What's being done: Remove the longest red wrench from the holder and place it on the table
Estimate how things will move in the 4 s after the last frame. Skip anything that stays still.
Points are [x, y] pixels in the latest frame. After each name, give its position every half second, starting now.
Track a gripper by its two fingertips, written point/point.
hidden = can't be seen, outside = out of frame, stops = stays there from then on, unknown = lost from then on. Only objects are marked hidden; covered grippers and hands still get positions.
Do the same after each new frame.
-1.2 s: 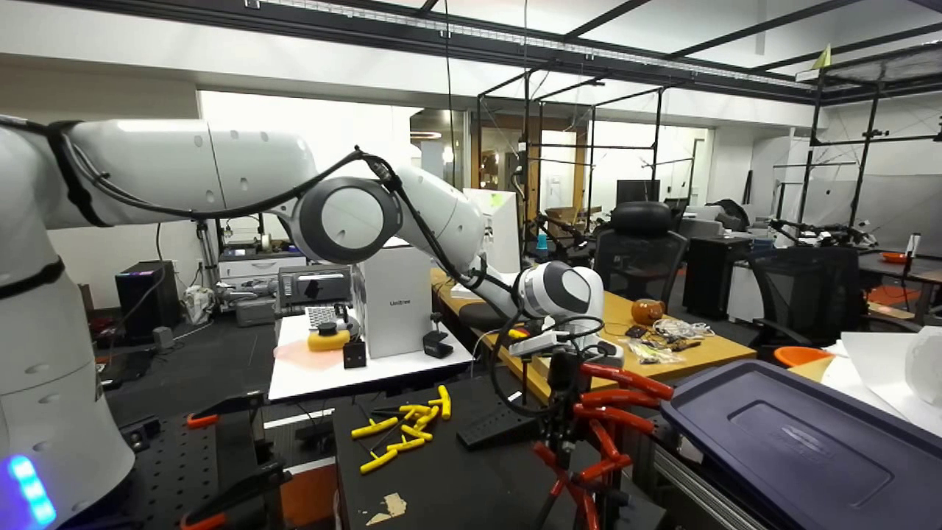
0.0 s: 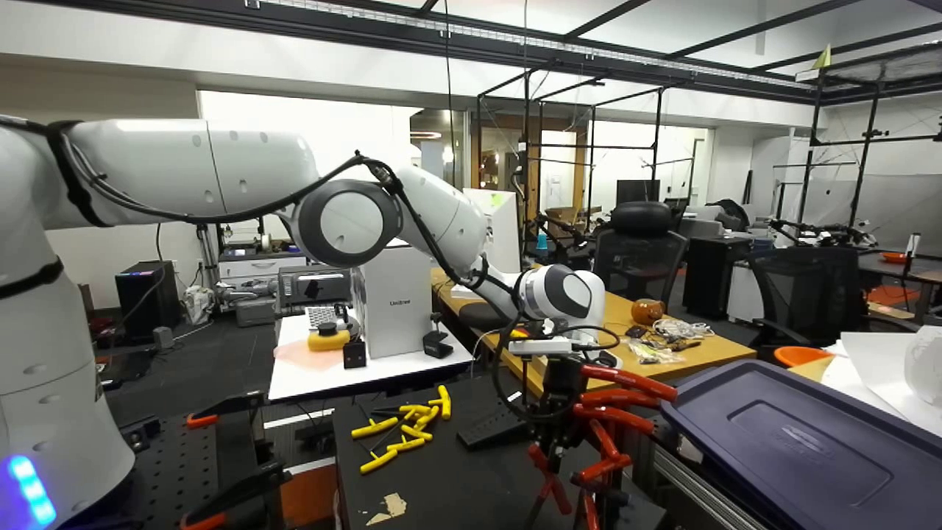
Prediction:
long red T-handle wrench: [549, 483] [537, 484] [531, 496] [517, 503] [505, 509] stops
gripper: [553, 471]/[543, 468] [541, 471]/[531, 468] [546, 470]/[523, 464] [557, 466]/[516, 454] [555, 463]/[520, 444] [589, 378]/[557, 360] [621, 269]/[586, 262] [619, 211]/[582, 208] [627, 167]/[583, 168]

